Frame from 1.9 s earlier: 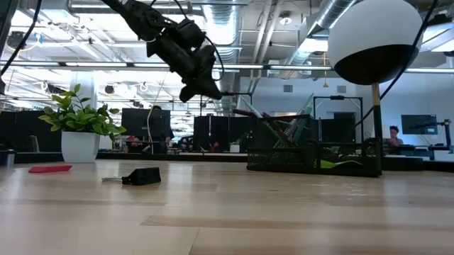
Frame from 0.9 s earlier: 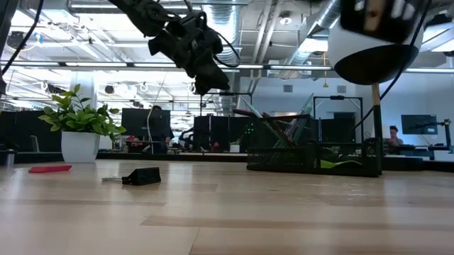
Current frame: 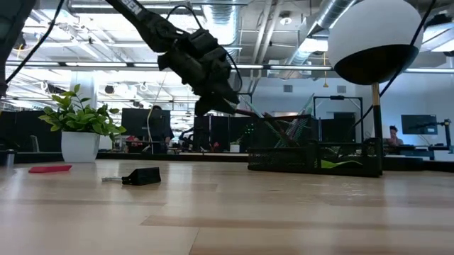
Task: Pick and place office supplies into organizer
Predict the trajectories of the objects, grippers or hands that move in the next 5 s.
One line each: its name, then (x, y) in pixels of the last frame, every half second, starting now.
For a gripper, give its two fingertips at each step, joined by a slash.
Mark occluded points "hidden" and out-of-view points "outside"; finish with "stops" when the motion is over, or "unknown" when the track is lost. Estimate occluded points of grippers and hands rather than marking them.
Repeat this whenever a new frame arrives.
red and black scissors: (262, 118) (263, 118) (264, 118) (265, 118) (268, 118) (268, 117) (272, 109) (271, 100) (268, 98) (269, 106) (272, 112)
black mesh desk organizer: (311, 151) (312, 151) (312, 151) (313, 151) (315, 151) (316, 151) (322, 151) (320, 151) (315, 150) stops
robot's left gripper: (235, 112)/(238, 103) (234, 112)/(238, 103) (233, 116)/(237, 108) (240, 110)/(244, 102) (249, 116)/(253, 107) (252, 112)/(254, 104) (255, 104)/(256, 103) (246, 95)/(247, 94) (255, 80)/(256, 79) (255, 87)/(256, 86) (254, 82)/(255, 80)

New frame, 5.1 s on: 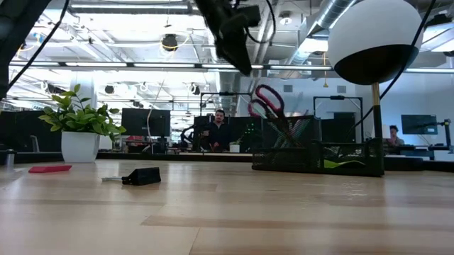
robot's left gripper: (247, 75)/(250, 72) (218, 13)/(221, 8) outside outside outside (49, 14)/(44, 6) (42, 5)/outside (34, 15)/(24, 5) (32, 15)/(22, 5) (30, 14)/(19, 4) (30, 14)/(18, 3)
robot's right gripper: outside outside outside/(387, 3) outside outside/(223, 9) (166, 46)/(175, 55) (152, 47)/(161, 57) (144, 60)/(168, 79) (120, 120)/(149, 127) (119, 162)/(149, 164) (107, 154)/(139, 158)

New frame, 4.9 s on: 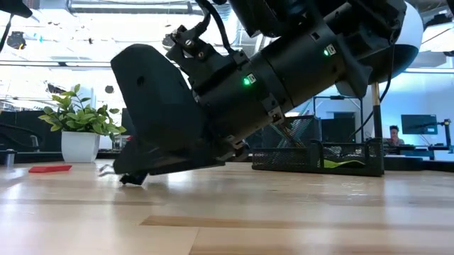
black binder clip: (130, 174) (135, 176) (135, 176) (135, 176) (136, 176) (138, 176) (139, 175) (144, 172) (151, 160) (204, 115) (263, 110)
robot's left gripper: (30, 14)/(18, 3) (28, 15)/(17, 4) (27, 14)/(16, 3) (27, 14)/(15, 3) (27, 14)/(15, 3) (27, 14)/(15, 3) (26, 13)/(13, 2) (26, 13)/(13, 2) (25, 14)/(11, 3) (20, 20)/(6, 10) (17, 19)/(2, 8)
robot's right gripper: (111, 159)/(143, 163) (117, 173)/(149, 174) (119, 164)/(152, 169) (117, 160)/(150, 167) (130, 169)/(160, 170) (130, 166)/(160, 167) (126, 159)/(156, 162) (136, 171)/(163, 170) (136, 169)/(153, 169) (160, 103)/(175, 107) (273, 103)/(284, 102)

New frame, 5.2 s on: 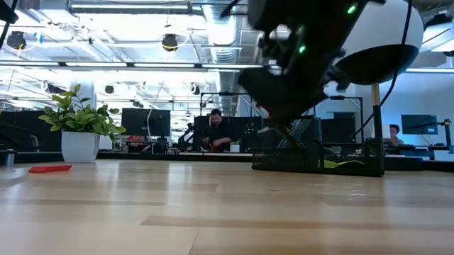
black binder clip: (279, 125) (283, 142) (286, 157) (286, 161) stops
black binder clip: hidden hidden hidden hidden hidden hidden hidden hidden (86, 172) (124, 172) (125, 172)
robot's left gripper: (16, 19)/(1, 7) (16, 19)/(1, 7) (14, 18)/outside outside outside outside outside (3, 154)/outside (77, 165)/(75, 174) (146, 148)/(152, 153) (147, 104)/(148, 111)
robot's right gripper: (272, 120)/(285, 117) (274, 141)/(291, 137) (267, 135)/(284, 132) (197, 58)/(212, 66) (153, 11)/(170, 28) outside/(142, 23) outside/(136, 5) outside/(137, 10) outside/(148, 16) (179, 14)/(208, 53) (178, 48)/(205, 79)

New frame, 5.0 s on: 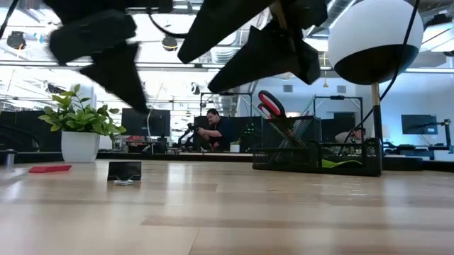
black binder clip: (125, 172) (125, 172) (125, 172) (134, 172) (162, 174) (162, 174) (162, 174) (163, 173) (170, 171) stops
robot's left gripper: (147, 104)/(148, 111) (38, 130)/(24, 144) (80, 157)/(77, 163) (118, 171)/(118, 171) (167, 161)/(167, 161) (161, 166)/(161, 166) (170, 164)/(170, 164) (166, 176)/(166, 176) (195, 171)/(195, 171) (216, 157)/(216, 157) (169, 13)/(169, 13)
robot's right gripper: (178, 48)/(205, 79) (179, 51)/(183, 55) (174, 57)/(175, 57) (175, 56)/(175, 56) (176, 47)/(176, 47) (182, 43)/(182, 43) outside outside outside outside outside

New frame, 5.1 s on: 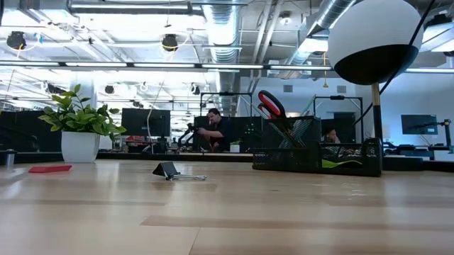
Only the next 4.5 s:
black binder clip: (172, 172) (172, 172) (172, 172) (172, 172) (172, 172) (172, 172) (173, 172) (175, 172) (176, 170) (178, 165)
robot's left gripper: outside (88, 59)/(88, 59) (110, 79)/(96, 70) (138, 98)/(116, 86) (179, 136)/(165, 135) (167, 165)/(153, 168) (171, 165)/(159, 166) (172, 165)/(160, 165) (183, 163)/(167, 167) (181, 168)/(167, 173)

